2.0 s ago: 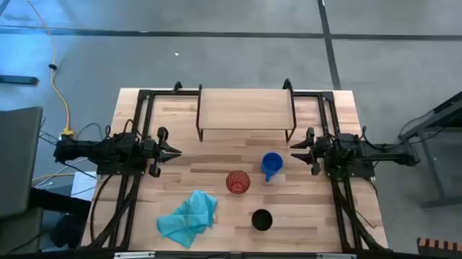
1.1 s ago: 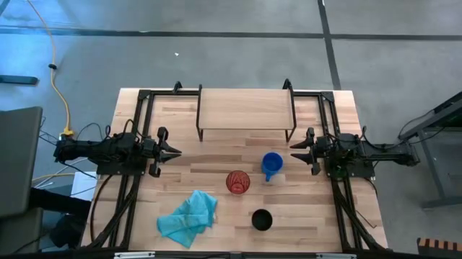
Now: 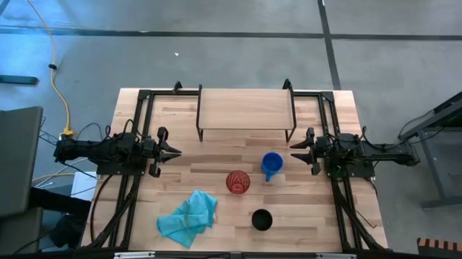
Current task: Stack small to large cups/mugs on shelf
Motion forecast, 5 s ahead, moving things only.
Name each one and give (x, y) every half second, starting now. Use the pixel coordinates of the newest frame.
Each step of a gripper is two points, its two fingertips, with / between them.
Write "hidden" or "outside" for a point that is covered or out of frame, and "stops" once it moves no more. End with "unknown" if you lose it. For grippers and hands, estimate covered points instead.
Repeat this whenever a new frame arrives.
robot's left gripper: (181, 153)/(181, 155) (182, 152)/(181, 154) (180, 140)/(180, 141) (178, 140)/(178, 141) (178, 147)/(178, 148) (181, 154)/(181, 155) (182, 154)/(181, 155) (179, 154)/(179, 154) (180, 149)/(180, 150) (182, 151)/(181, 152) (182, 153)/(182, 154)
robot's right gripper: (290, 154)/(289, 148) (290, 154)/(289, 148) (290, 154)/(289, 148) (295, 148)/(292, 145) (293, 148)/(291, 147) (290, 152)/(289, 150) (290, 152)/(289, 149) (295, 149)/(292, 146) (280, 147)/(279, 142) (251, 154)/(252, 148) (244, 168)/(245, 162)

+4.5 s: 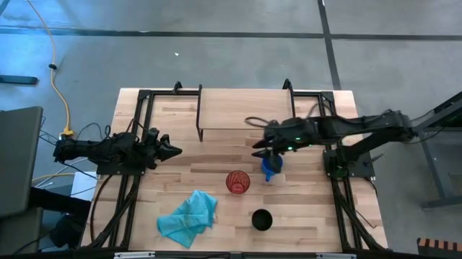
red translucent cup: (238, 182) (238, 182) (238, 182) (238, 182) (238, 182) (238, 181) (238, 180) (238, 177) (241, 168) (243, 159) (246, 124)
robot's right gripper: (251, 154)/(252, 148) (244, 168)/(245, 162) (238, 176)/(240, 170) (237, 173)/(239, 168) (238, 175)/(241, 169) (238, 173)/(241, 167) (237, 174)/(240, 169) (238, 171)/(238, 171) (239, 167)/(239, 167) (248, 148)/(248, 148) (253, 111)/(253, 111)

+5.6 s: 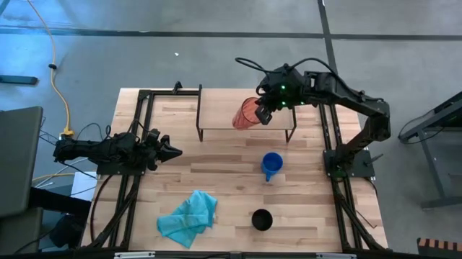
red translucent cup: (248, 114) (236, 99) (226, 95) (225, 93) (223, 92) (223, 95) stops
robot's right gripper: (255, 102)/(255, 102) (249, 83)/(249, 83) (231, 80)/(231, 80) (233, 83)/(233, 83) (231, 84)/(231, 84) (230, 85)/(230, 85) (230, 86)/(230, 86) stops

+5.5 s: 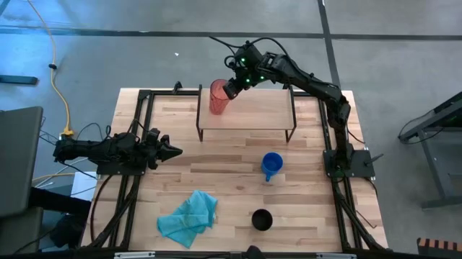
robot's right gripper: (225, 88)/(228, 86) (224, 87)/(226, 84) (222, 86)/(226, 83) (220, 85)/(225, 82) (222, 78)/(226, 74) (256, 96)/(259, 90) (276, 112)/(278, 106) (282, 148)/(283, 141) (273, 191)/(274, 184) (266, 209)/(267, 202) (264, 214)/(265, 206)

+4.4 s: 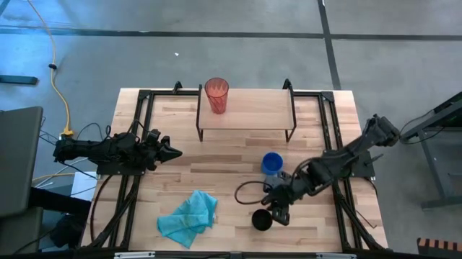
black cup: (262, 219) (262, 219) (262, 219) (262, 219) (261, 209) (259, 193) (258, 177) (260, 154) (263, 130) (259, 114) (251, 101)
robot's right gripper: (267, 210)/(268, 203) (264, 212)/(265, 205) (263, 214)/(264, 207) (259, 212)/(260, 206) (261, 208)/(261, 208) (259, 193)/(259, 193) (258, 165)/(258, 165) (262, 133)/(262, 133) (265, 115)/(265, 115) (264, 95)/(264, 95) (255, 85)/(255, 85)

